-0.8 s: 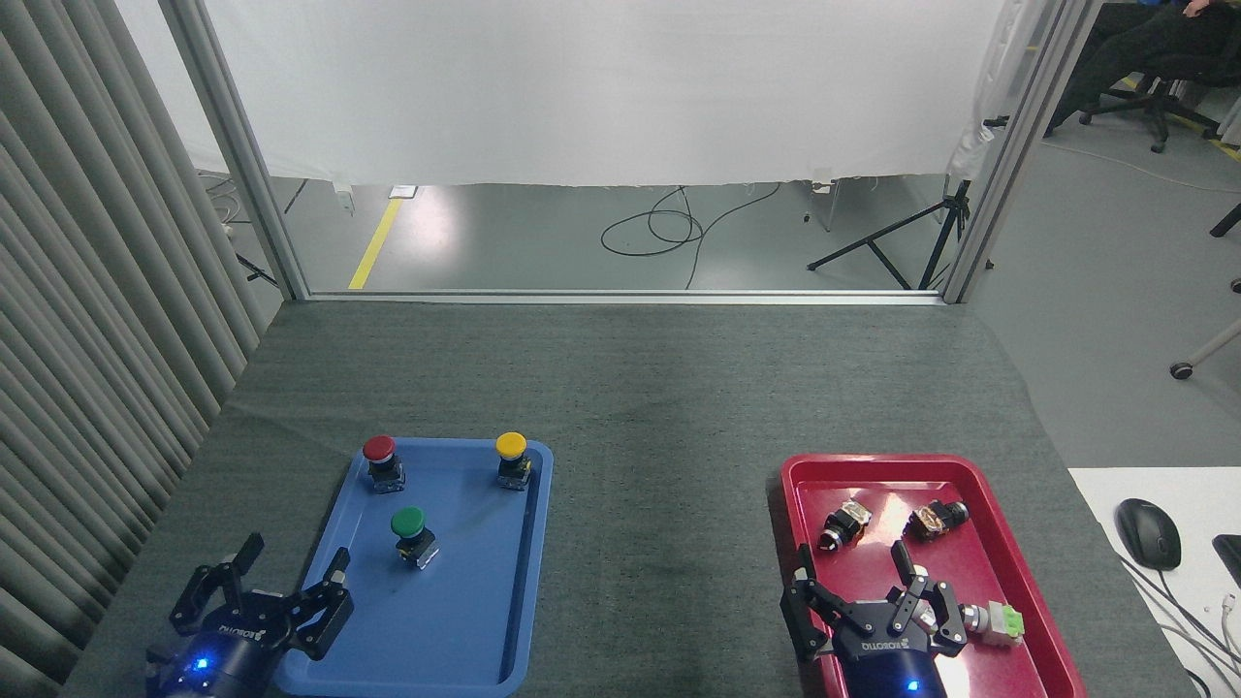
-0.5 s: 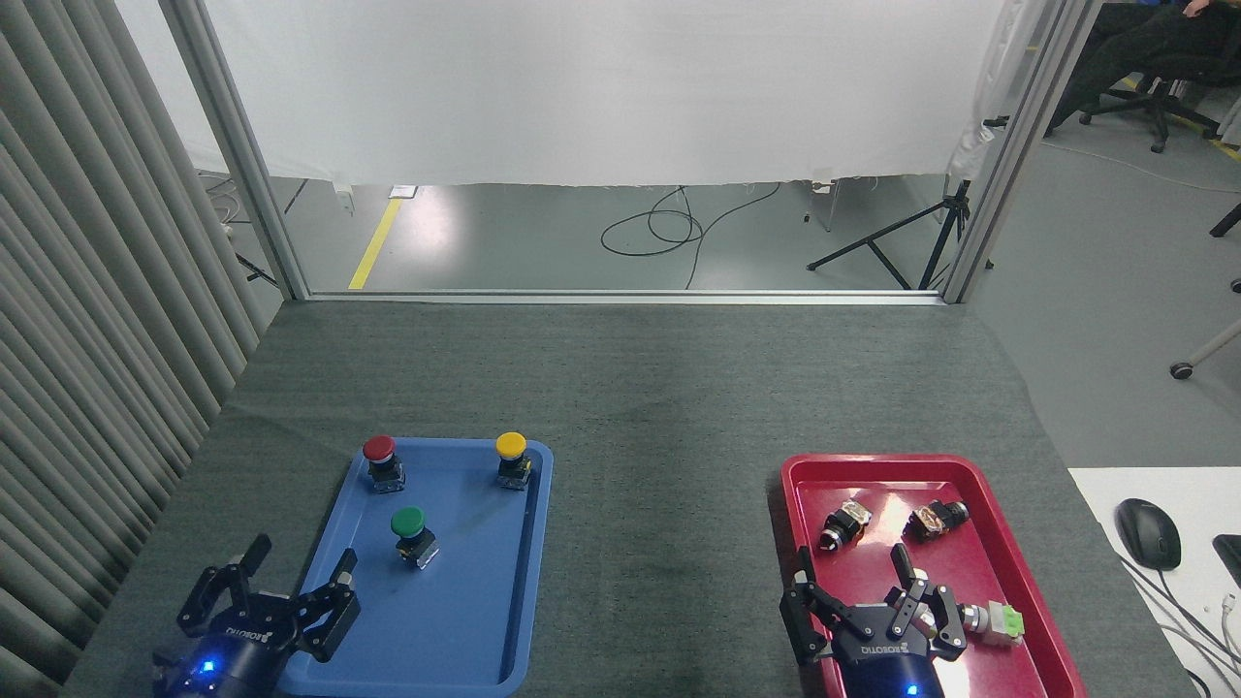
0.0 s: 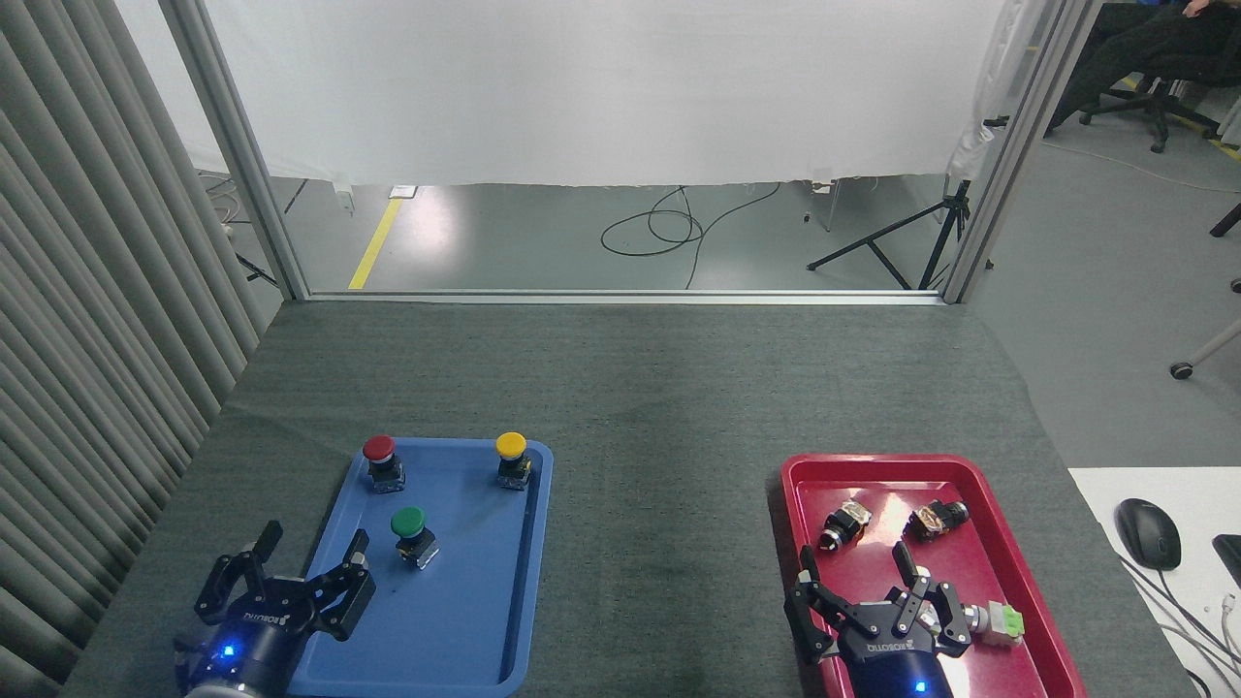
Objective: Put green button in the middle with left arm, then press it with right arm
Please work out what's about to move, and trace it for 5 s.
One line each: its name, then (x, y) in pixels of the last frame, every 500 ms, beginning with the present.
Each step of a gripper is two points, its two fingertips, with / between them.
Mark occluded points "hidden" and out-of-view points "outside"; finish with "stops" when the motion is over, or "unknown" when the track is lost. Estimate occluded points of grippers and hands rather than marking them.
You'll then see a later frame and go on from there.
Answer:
green push button: (413, 537) (413, 537) (413, 537) (413, 537) (413, 537) (413, 537) (411, 535) (464, 529) (605, 536) (638, 549) (654, 557)
robot's left gripper: (279, 518)/(358, 524) (286, 519)/(363, 527) (283, 525)/(359, 535) (294, 524)/(369, 536) (339, 539)/(408, 556) (373, 517)/(435, 537) (409, 526)/(432, 533) (440, 515)/(440, 515) (614, 535)/(614, 535) (643, 542)/(662, 557) (622, 537)/(678, 580)
robot's right gripper: (894, 546)/(809, 550) (913, 547)/(826, 552) (912, 548)/(824, 552) (902, 551)/(816, 557) (898, 554)/(813, 561) (896, 555)/(812, 562) (903, 560)/(818, 564) (886, 574)/(803, 579) (882, 576)/(799, 582) (877, 578)/(794, 584) (870, 564)/(788, 573)

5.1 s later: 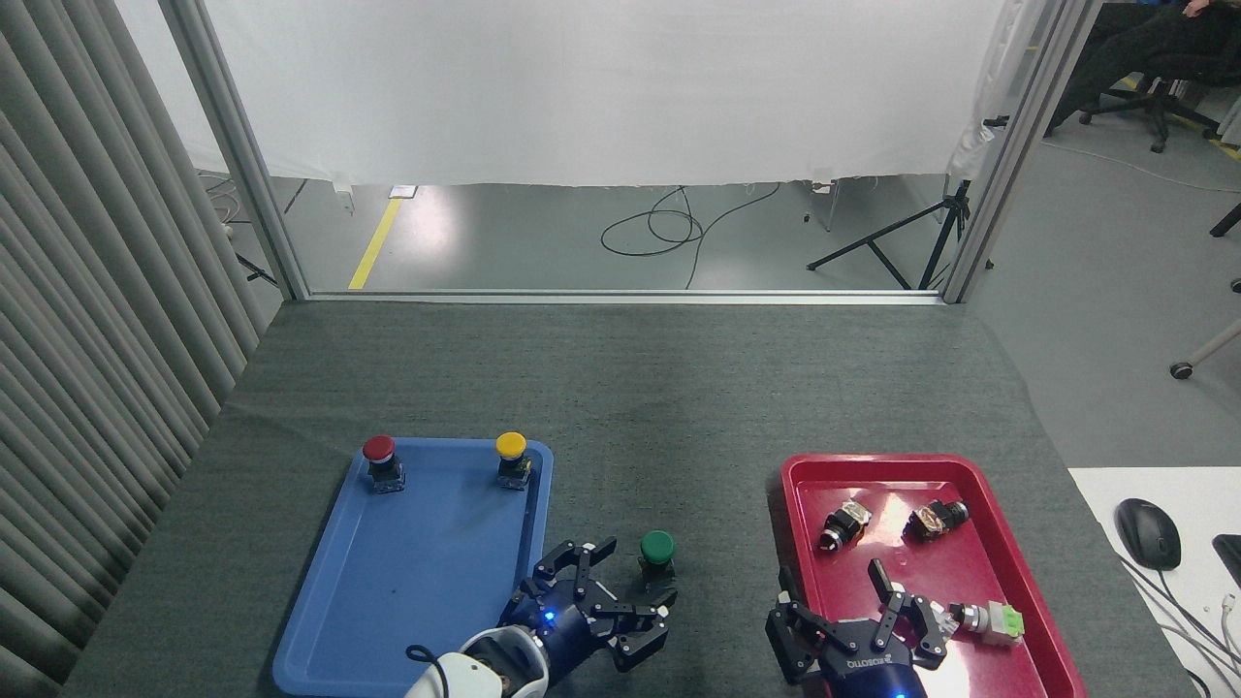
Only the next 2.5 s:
robot's left gripper: (615, 537)/(671, 581) (365, 526)/(442, 548) (290, 561)/(374, 575) (268, 567)/(353, 577) (267, 567)/(352, 577) (263, 581)/(348, 590)
robot's right gripper: (869, 564)/(787, 572) (730, 540)/(730, 540) (661, 535)/(661, 535) (657, 535)/(655, 536) (802, 508)/(724, 518) (931, 569)/(846, 566)

